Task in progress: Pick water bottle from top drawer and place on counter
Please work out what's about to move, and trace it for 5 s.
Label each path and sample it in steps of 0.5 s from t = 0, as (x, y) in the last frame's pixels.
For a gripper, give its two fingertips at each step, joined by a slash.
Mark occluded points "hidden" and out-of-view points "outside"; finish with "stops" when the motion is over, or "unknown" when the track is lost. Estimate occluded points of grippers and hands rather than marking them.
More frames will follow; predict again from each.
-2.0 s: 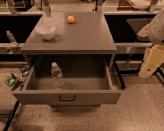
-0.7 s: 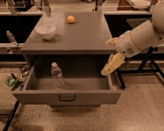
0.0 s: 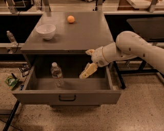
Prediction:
clear plastic water bottle: (57, 75) (57, 75) (57, 75) (57, 75) (57, 75) (57, 75) (57, 75) (58, 74) (61, 75) (66, 70) (72, 64)
robot gripper with yellow fingers: (81, 77)/(86, 52) (79, 79)/(85, 55) (75, 83)/(83, 60) (68, 84)/(78, 63) (62, 84)/(72, 64) (56, 81)/(65, 62) (52, 79)/(59, 64) (53, 76)/(57, 67) (56, 77)/(60, 69) (61, 74)/(65, 65) (66, 67)/(70, 58)

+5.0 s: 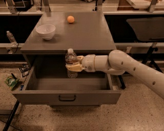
clear plastic water bottle: (72, 64) (77, 53) (79, 42) (79, 32) (79, 21) (80, 17) (80, 16) (80, 19) (80, 22) stops
robot gripper with yellow fingers: (66, 67)/(70, 58) (71, 55)/(74, 47) (74, 45)/(77, 38) (73, 34)/(77, 28) (73, 23)/(76, 18) (74, 19)/(77, 14) (75, 17)/(78, 13) (75, 20)/(78, 16) (75, 23)/(78, 18) (72, 26)/(80, 17) (73, 28)/(83, 16)

